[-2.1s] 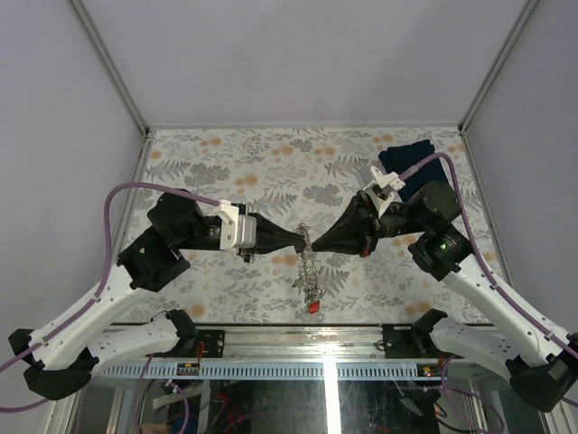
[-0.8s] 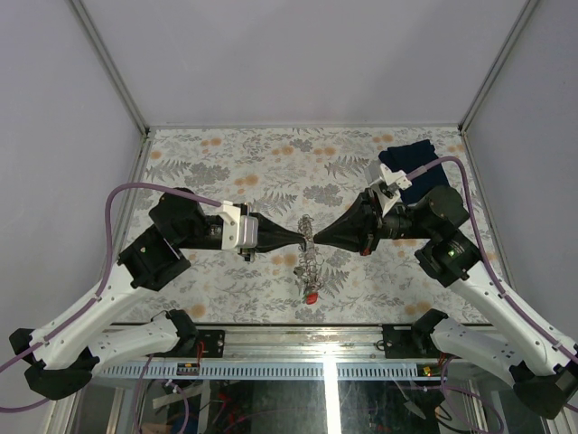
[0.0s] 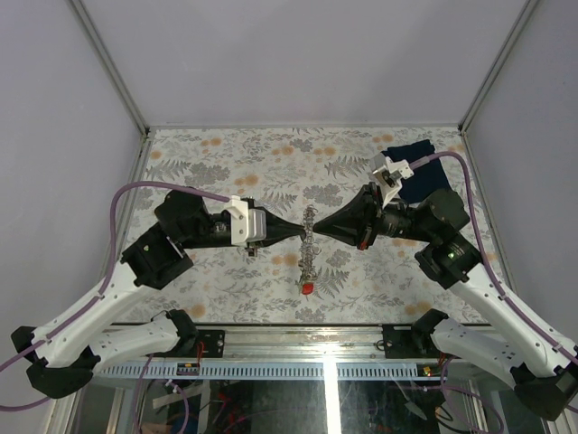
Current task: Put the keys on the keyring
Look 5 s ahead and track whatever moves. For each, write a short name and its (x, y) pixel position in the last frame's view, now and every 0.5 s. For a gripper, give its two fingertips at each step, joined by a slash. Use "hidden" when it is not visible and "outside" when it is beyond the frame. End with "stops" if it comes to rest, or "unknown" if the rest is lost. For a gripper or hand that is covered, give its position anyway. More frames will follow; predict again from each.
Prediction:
metal keyring bundle with red tag: (308, 250) (311, 249) (316, 256) (323, 258) (321, 258) (317, 261) (320, 262) (316, 257) (302, 258) (292, 273) (291, 273)
robot's left gripper: (307, 230)/(307, 231) (304, 226)/(305, 231) (310, 218)/(311, 228) (317, 225)/(317, 234) (321, 230)/(321, 237) (325, 234)/(325, 241) (326, 238)/(326, 238) (319, 234)/(319, 234) (300, 234)/(300, 234) (288, 248)/(288, 248) (288, 247)/(288, 248)
robot's right gripper: (314, 226)/(314, 226) (316, 223)/(316, 223) (321, 235)/(321, 235) (323, 237)/(323, 237) (326, 238)/(326, 238) (326, 238)/(326, 238) (326, 239)/(326, 239) (334, 241)/(335, 232) (327, 251)/(330, 239) (311, 247)/(313, 235) (297, 257)/(298, 245)

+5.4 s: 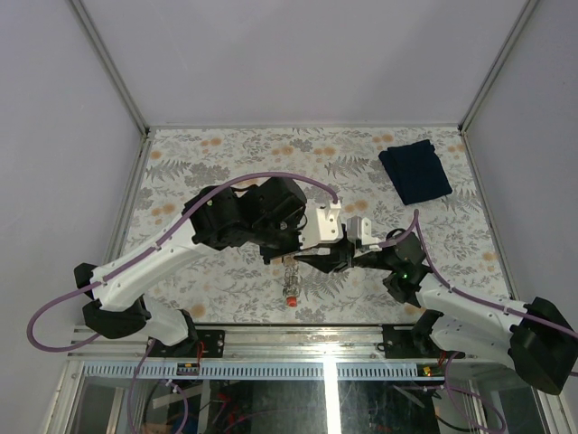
metal keyring bundle with red tag: (291, 272) (292, 271) (294, 271) (296, 270) (298, 269) (299, 268) (301, 268) (303, 267) (304, 266) stops
robot's left gripper: (290, 250)/(290, 250) (289, 252)/(289, 252) (289, 253)/(289, 253) (288, 253)/(288, 253) (284, 243)/(285, 254) (295, 240)/(297, 253) (302, 248)/(303, 254) (301, 248)/(301, 255) (299, 250)/(299, 251) (301, 247)/(301, 248) (300, 241)/(301, 249)
robot's right gripper: (294, 256)/(295, 244) (291, 251)/(292, 244) (290, 253)/(290, 248) (289, 252)/(289, 252) (302, 245)/(302, 245) (304, 249)/(304, 249) (303, 250)/(303, 250) (304, 249)/(304, 249) (305, 248)/(305, 248) (306, 244)/(306, 244) (311, 241)/(311, 241)

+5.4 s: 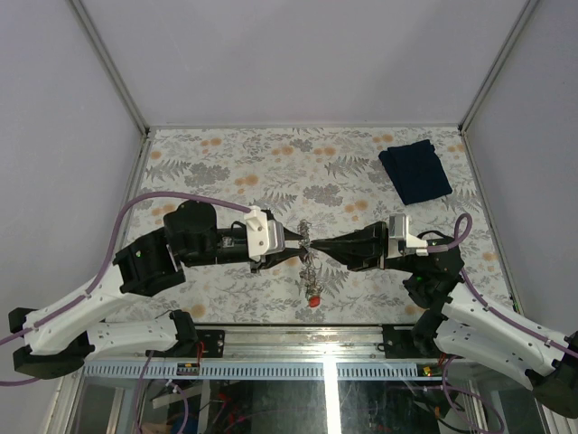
metal keyring bundle with red tag: (309, 264) (307, 264) (306, 264) (304, 265) (303, 265) (301, 265) (300, 265) (298, 265) stops
robot's left gripper: (306, 241)/(307, 251) (313, 245)/(313, 248) (307, 251)/(307, 252) (294, 254)/(294, 254) (283, 251)/(283, 252) (283, 250)/(283, 251) (285, 252)/(285, 252) (284, 253)/(284, 253) (284, 254)/(284, 254) (284, 255)/(284, 255) (285, 244)/(286, 253)
robot's right gripper: (312, 242)/(312, 242) (312, 243)/(312, 243) (317, 246)/(318, 236) (310, 253)/(312, 243) (299, 257)/(301, 245) (290, 256)/(293, 245) (290, 254)/(292, 244) (288, 252)/(289, 247) (287, 253)/(288, 246) (286, 255)/(287, 252) (290, 251)/(290, 251)

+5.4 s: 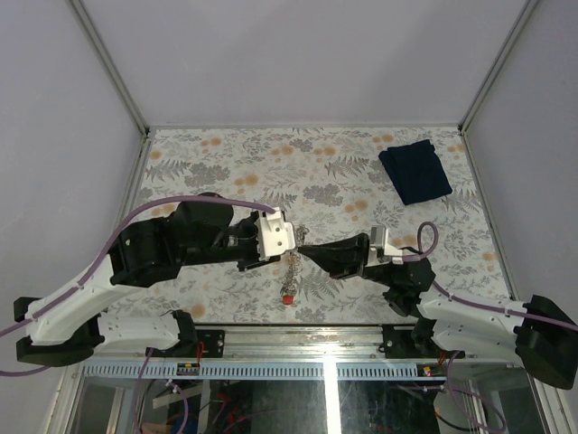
metal keyring bundle with red tag: (293, 266) (293, 265) (293, 263) (293, 262) (293, 261) (294, 259) (294, 258) (294, 257) stops
robot's left gripper: (285, 237)/(287, 251) (295, 242)/(296, 251) (300, 249)/(300, 254) (300, 250)/(300, 252) (300, 250)/(300, 251) (299, 245)/(300, 251) (301, 241)/(302, 252) (308, 253)/(308, 256) (308, 257)/(308, 257) (287, 262)/(287, 262) (273, 256)/(273, 256)
robot's right gripper: (299, 246)/(299, 246) (302, 252)/(302, 252) (303, 251)/(303, 251) (305, 251)/(305, 251) (307, 247)/(307, 247) (308, 247)/(308, 247) (309, 249)/(309, 249) (309, 251)/(309, 251) (311, 256)/(312, 246) (304, 263)/(306, 253) (303, 268)/(305, 258)

